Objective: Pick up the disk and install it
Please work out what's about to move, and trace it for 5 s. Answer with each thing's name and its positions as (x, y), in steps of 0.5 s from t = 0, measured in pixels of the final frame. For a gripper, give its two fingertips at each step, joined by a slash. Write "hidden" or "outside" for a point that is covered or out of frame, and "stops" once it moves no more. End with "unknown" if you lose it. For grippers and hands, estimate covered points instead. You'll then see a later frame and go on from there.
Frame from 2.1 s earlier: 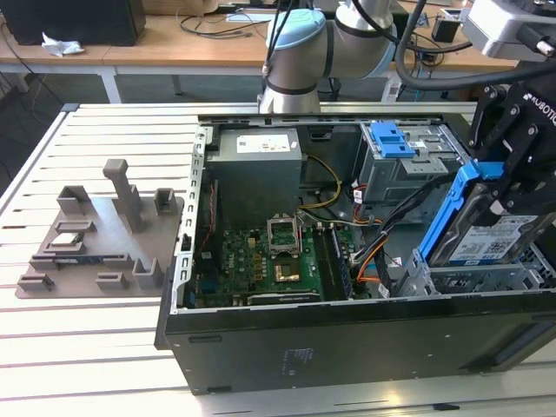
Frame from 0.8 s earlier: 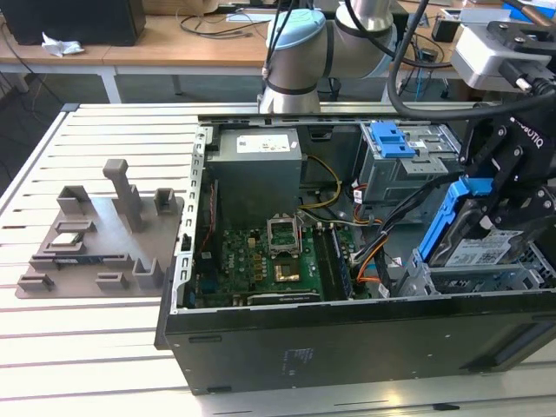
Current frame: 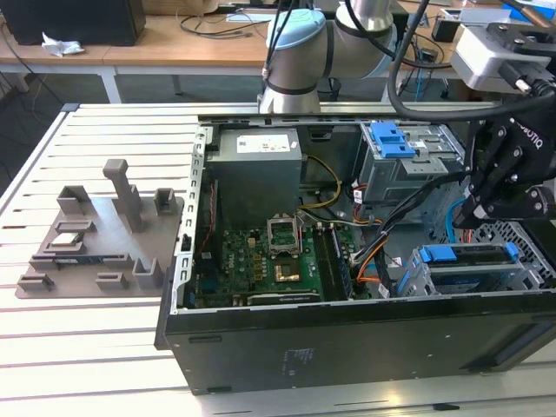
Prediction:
black Robotiq gripper: (463, 227)/(461, 218) (474, 226)/(472, 217) (485, 224)/(483, 216) (496, 223)/(494, 215) (505, 222)/(503, 214) (509, 221)/(506, 213) (513, 218)/(511, 210) (512, 216)/(510, 208) (511, 215)/(508, 206) stops

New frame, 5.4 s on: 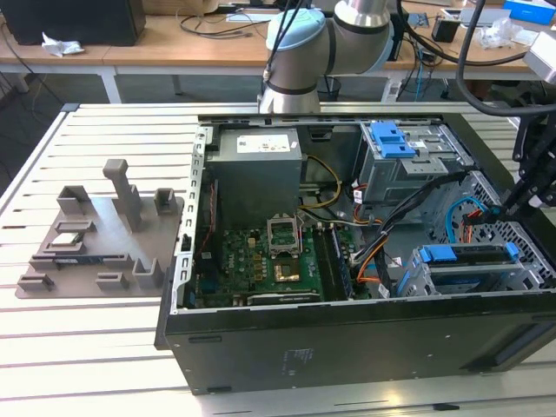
black Robotiq gripper: (513, 217)/(506, 202) (509, 216)/(503, 201) (505, 215)/(499, 200) (502, 214)/(495, 200) (496, 213)/(490, 199) (494, 217)/(488, 202) (493, 218)/(487, 203) (492, 218)/(487, 205) (490, 217)/(487, 209) stops

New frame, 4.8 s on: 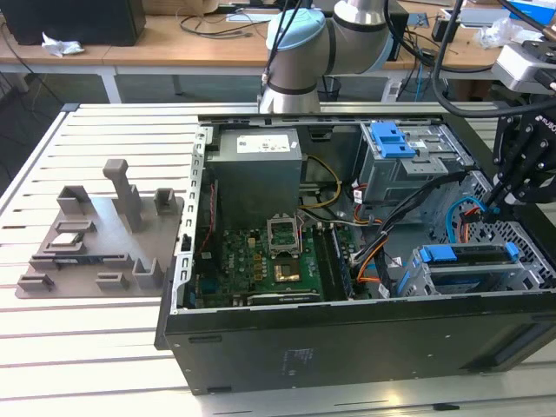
multicoloured power cable with black plug: (473, 221) (473, 222) (474, 223) (474, 225) (474, 228) (474, 230) (474, 232) (474, 233) stops
black Robotiq gripper: (490, 217)/(487, 209) (491, 219)/(489, 211) (493, 221)/(490, 213) (494, 225)/(491, 218) (496, 233)/(493, 225) (494, 238)/(492, 230) (492, 241)/(490, 233) (491, 243)/(489, 236) (490, 246)/(487, 238) (489, 248)/(486, 240) (488, 251)/(485, 243)

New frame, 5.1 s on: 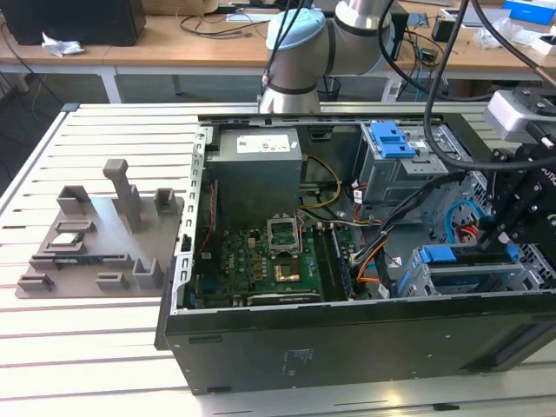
black Robotiq gripper: (487, 251)/(485, 243) (486, 253)/(484, 245) (492, 243)/(490, 235) (503, 225)/(500, 217) (509, 218)/(506, 210) (511, 215)/(508, 208) (511, 216)/(507, 206) (513, 221)/(502, 200) (503, 230)/(489, 206) (501, 231)/(487, 207) (496, 231)/(486, 213)

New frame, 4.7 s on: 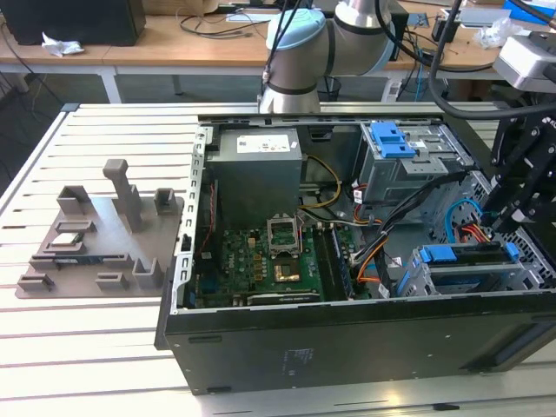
black Robotiq gripper: (500, 232)/(486, 208) (492, 231)/(485, 217) (486, 233)/(484, 226) (483, 237)/(481, 230) (481, 241)/(478, 234) (480, 245)/(477, 238) (478, 247)/(476, 240) stops

